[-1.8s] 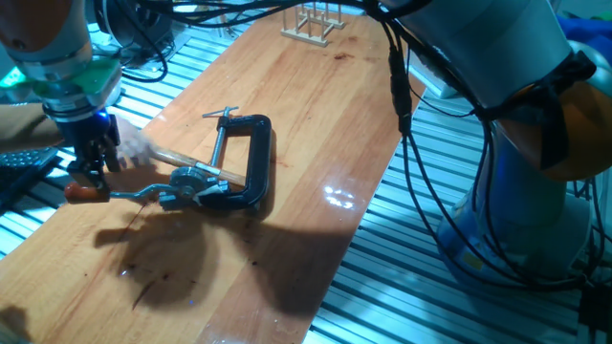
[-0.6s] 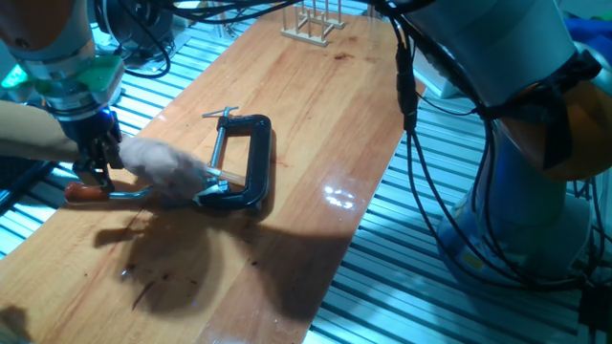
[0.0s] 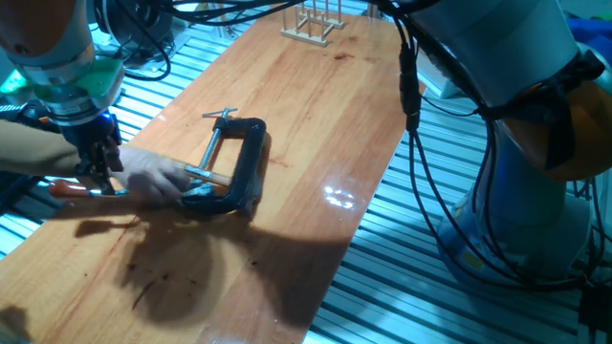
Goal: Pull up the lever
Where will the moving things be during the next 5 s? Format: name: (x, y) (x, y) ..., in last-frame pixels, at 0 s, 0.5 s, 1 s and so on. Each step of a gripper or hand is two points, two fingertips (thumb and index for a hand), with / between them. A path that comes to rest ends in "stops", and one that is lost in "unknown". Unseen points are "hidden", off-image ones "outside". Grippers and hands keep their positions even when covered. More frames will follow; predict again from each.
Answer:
human hand: (174, 173)/(187, 186) (125, 153)/(138, 165) (97, 154)/(99, 171) (76, 159)/(69, 179) (86, 177)/(71, 195) (95, 194)/(73, 210) (97, 192)/(82, 207) (102, 184)/(95, 198) (112, 166)/(117, 178) (123, 151)/(137, 162) (138, 149)/(154, 161)

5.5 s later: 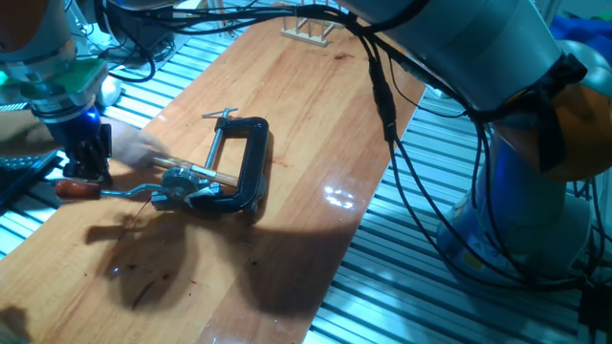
metal lever with red handle: (142, 190) (142, 190) (137, 189) (115, 189) (87, 189) (76, 189) (103, 192) (137, 196) (153, 199) (158, 202) (157, 205)
black C-clamp: (235, 163) (235, 163) (231, 161) (212, 161) (193, 162) (187, 162) (200, 159) (218, 154) (229, 153) (234, 156) (236, 159)
claw hammer with wooden handle: (197, 169) (197, 169) (197, 169) (195, 172) (192, 176) (191, 177) (208, 175) (231, 173) (244, 172) (250, 176) (251, 179)
human hand: (153, 147)/(170, 161) (188, 169)/(203, 188) (192, 173)/(206, 195) (172, 174)/(185, 196) (149, 177)/(161, 197) (132, 165)/(148, 178) (145, 158)/(165, 162) (169, 161)/(192, 160) (181, 164)/(207, 160) (183, 173)/(206, 166) (191, 176)/(194, 186)

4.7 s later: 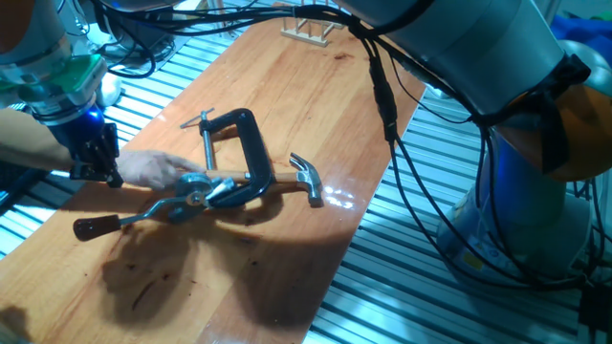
human hand: (182, 179)/(204, 171) (197, 175)/(187, 196) (149, 152)/(164, 158) outside outside outside outside outside outside outside outside
gripper: (114, 181)/(114, 181) (114, 182)/(114, 182) (115, 184)/(115, 184) (108, 196)/(111, 193) (92, 223)/(103, 202) (77, 229)/(93, 199) (79, 238)/(94, 210) (83, 234)/(93, 216) (86, 215)/(94, 203) (89, 217)/(95, 209) (80, 232)/(94, 210)

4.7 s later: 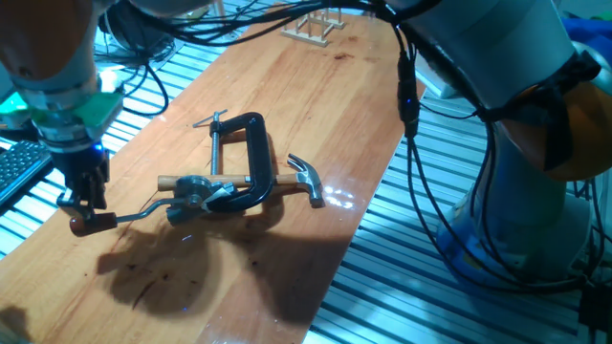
gripper: (87, 221)/(96, 207) (77, 234)/(95, 207) (78, 238)/(93, 209) (87, 240)/(97, 219) (86, 231)/(95, 213) (90, 217)/(98, 201) (88, 219)/(96, 203) (82, 233)/(97, 202) (84, 244)/(101, 207) (89, 241)/(99, 218) (90, 237)/(99, 220)

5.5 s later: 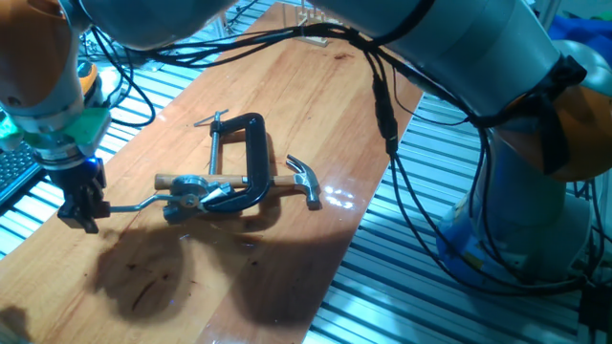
gripper: (87, 228)/(95, 212) (90, 219)/(98, 203) (91, 216)/(98, 200) (93, 210)/(100, 195) (95, 205)/(102, 190) (88, 207)/(98, 190) (78, 221)/(96, 193) (79, 221)/(91, 200) (82, 218)/(91, 203) (85, 210)/(94, 196) (90, 204)/(99, 191)

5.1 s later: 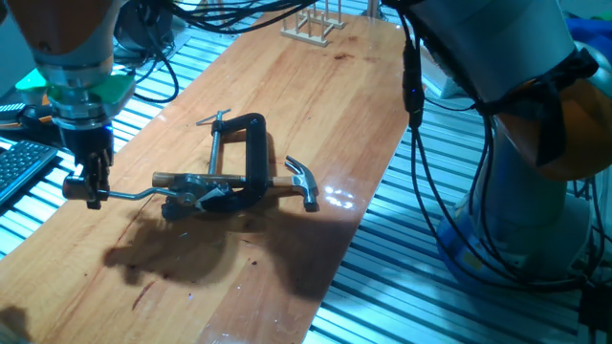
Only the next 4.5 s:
gripper: (91, 204)/(99, 190) (97, 197)/(105, 184) (100, 193)/(108, 180) (97, 194)/(108, 179) (93, 197)/(111, 173) (94, 193)/(115, 170) (97, 191)/(117, 170) (97, 190)/(117, 171) (87, 198)/(110, 173) (75, 211)/(101, 181)

